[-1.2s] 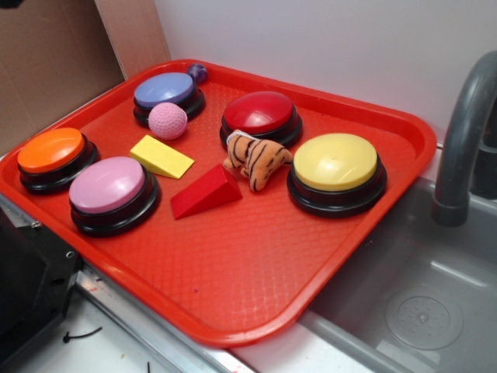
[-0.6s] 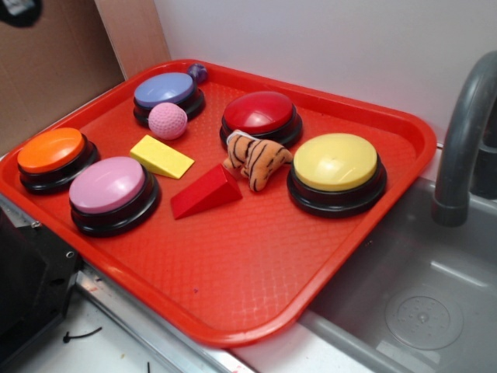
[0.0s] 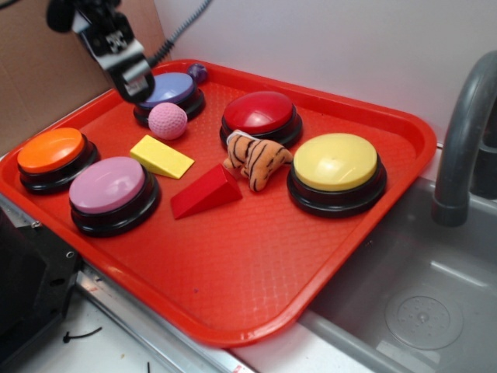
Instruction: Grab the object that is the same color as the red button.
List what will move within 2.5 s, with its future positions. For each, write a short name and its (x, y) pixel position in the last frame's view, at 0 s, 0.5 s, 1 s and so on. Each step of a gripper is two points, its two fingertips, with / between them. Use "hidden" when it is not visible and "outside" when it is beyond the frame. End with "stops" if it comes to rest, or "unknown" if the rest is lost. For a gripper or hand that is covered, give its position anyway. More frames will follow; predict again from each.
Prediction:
robot's right gripper: (113, 54)/(139, 80) (171, 97)/(187, 124) (196, 142)/(210, 178) (197, 168)/(212, 206) (202, 174)/(218, 211) (207, 179)/(219, 206)

